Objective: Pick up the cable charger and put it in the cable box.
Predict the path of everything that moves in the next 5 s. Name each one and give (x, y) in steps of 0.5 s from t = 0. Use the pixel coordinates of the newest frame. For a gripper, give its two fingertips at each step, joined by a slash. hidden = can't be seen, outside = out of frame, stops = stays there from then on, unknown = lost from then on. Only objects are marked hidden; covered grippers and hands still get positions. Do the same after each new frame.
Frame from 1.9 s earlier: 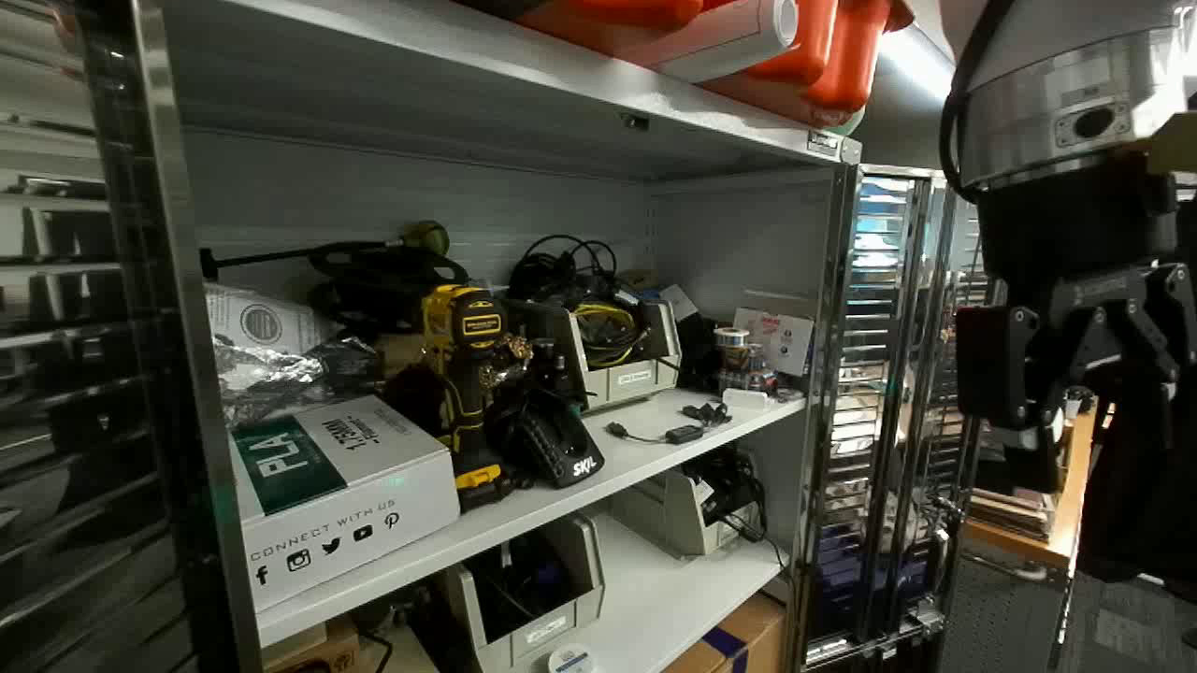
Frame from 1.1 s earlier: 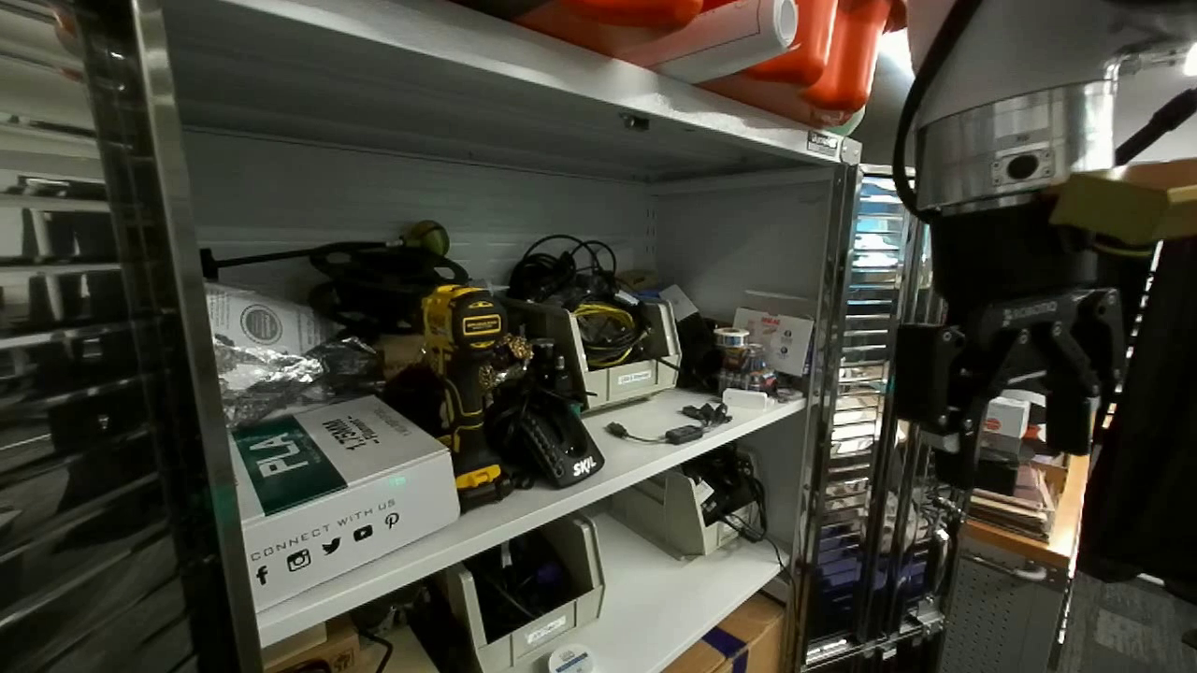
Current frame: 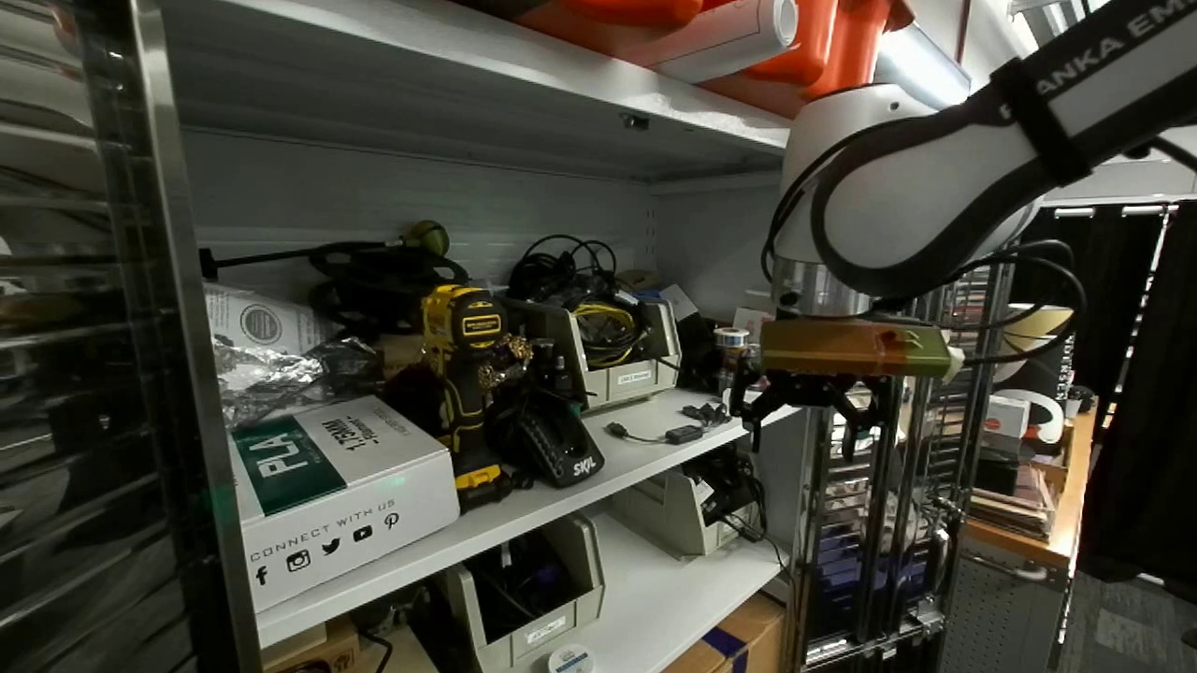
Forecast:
black charger cable: (675, 426) (675, 426) (675, 426) (675, 426) (675, 426) (675, 427) (675, 428) (686, 428) (698, 428) (690, 384) (675, 342)
gripper: (842, 455)/(758, 449) (798, 446)/(728, 428) (735, 442)/(679, 417) (708, 427)/(658, 401) (722, 437)/(672, 415) (715, 450)/(666, 428) (697, 446)/(671, 435) (697, 446)/(679, 438) (719, 435)/(700, 428) (734, 384)/(713, 374) (700, 329)/(682, 314)

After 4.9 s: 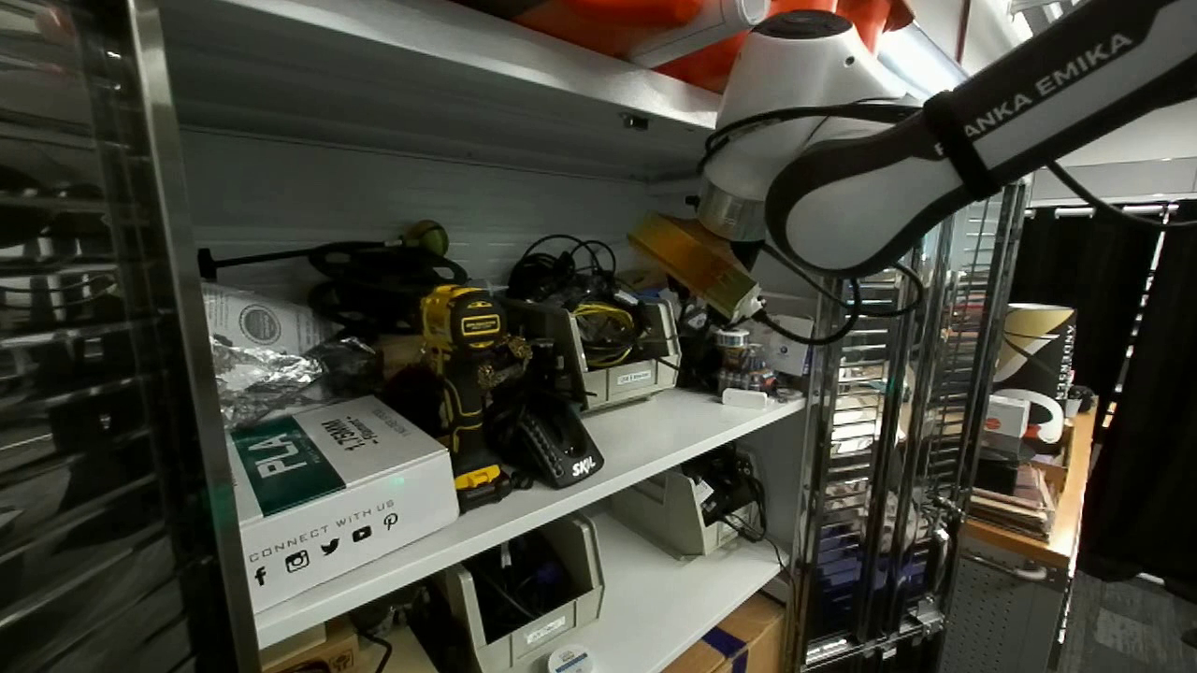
black charger cable: (683, 346) (628, 322) (600, 322) (585, 325) hidden hidden hidden (597, 315) stops
gripper: (704, 336)/(686, 322) (673, 307)/(656, 292) (653, 296)/(637, 281) (649, 305)/(634, 291) (626, 311)/(615, 295) (606, 304)/(585, 277) (624, 302)/(586, 263) (643, 322)/(597, 288) (685, 358)/(627, 328) (762, 390)/(685, 371) (902, 362)/(798, 362)

